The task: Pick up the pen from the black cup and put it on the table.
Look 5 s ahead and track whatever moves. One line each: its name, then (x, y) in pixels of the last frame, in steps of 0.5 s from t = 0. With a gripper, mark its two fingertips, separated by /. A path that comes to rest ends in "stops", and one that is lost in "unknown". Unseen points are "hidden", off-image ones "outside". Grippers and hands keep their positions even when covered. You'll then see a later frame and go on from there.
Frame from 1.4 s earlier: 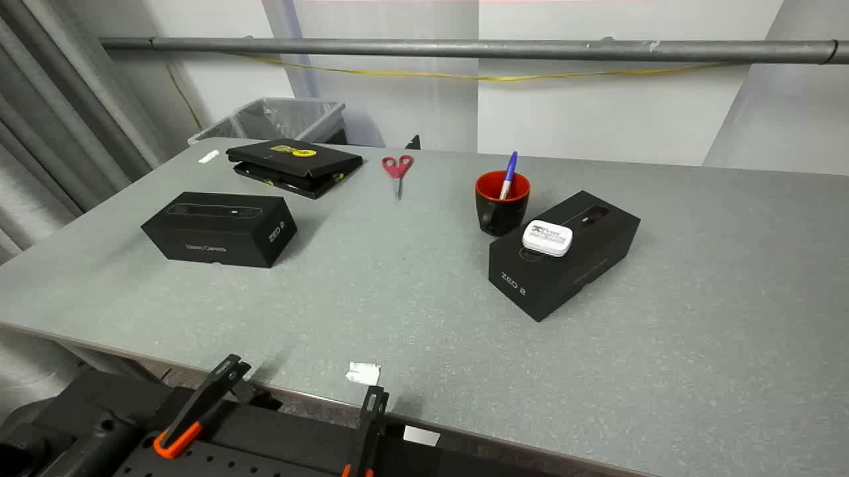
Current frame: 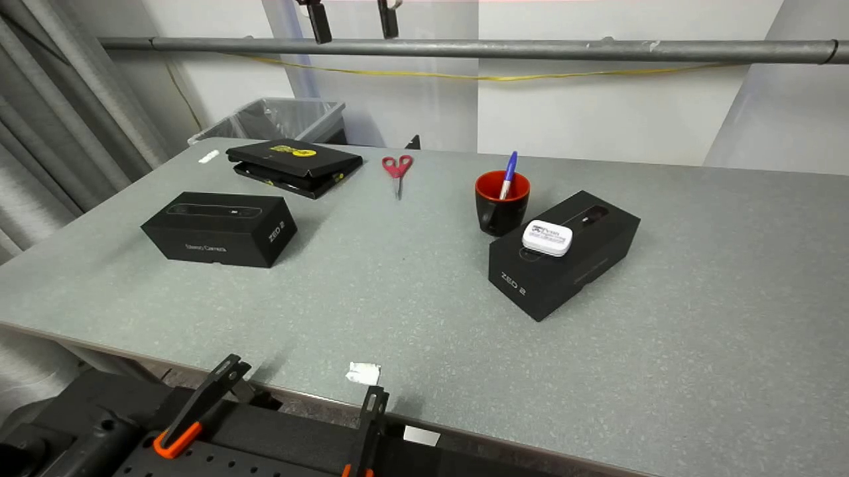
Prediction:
white pen with blue cap: (505, 186) (505, 186) (505, 186) (505, 186) (505, 186) (505, 186) (508, 187) (506, 171) (475, 136) (401, 143) (361, 201)
robot gripper: (324, 41)/(391, 37) (368, 73)/(431, 71) (411, 105)/(470, 105) (454, 136)/(508, 137) (472, 149)/(524, 152) (491, 162)/(540, 166) (507, 166)/(527, 168) (509, 145)/(521, 146) (480, 104)/(490, 106) (404, 111)/(416, 112) (363, 173)/(374, 173)

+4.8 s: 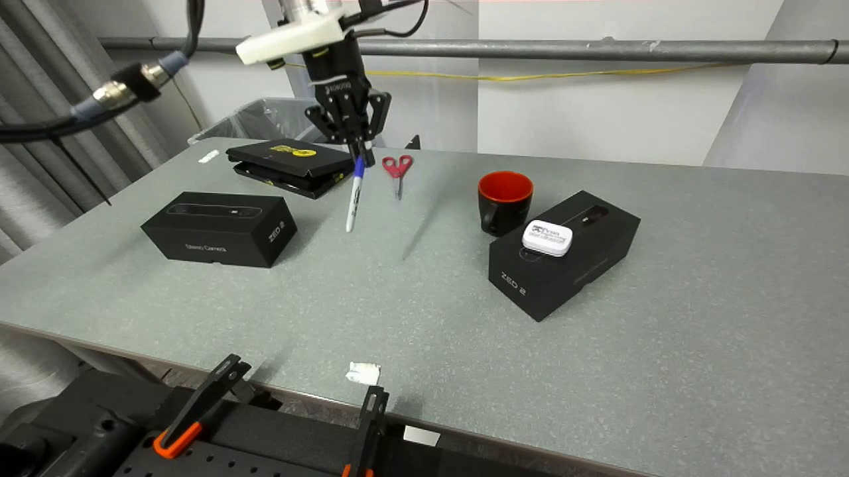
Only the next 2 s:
white pen with blue cap: (354, 193) (371, 213) (388, 229) (412, 231) (436, 232)
robot gripper: (358, 164)/(369, 164) (371, 186)/(382, 185) (383, 206)/(394, 202) (387, 207)/(407, 199) (391, 208)/(419, 196)

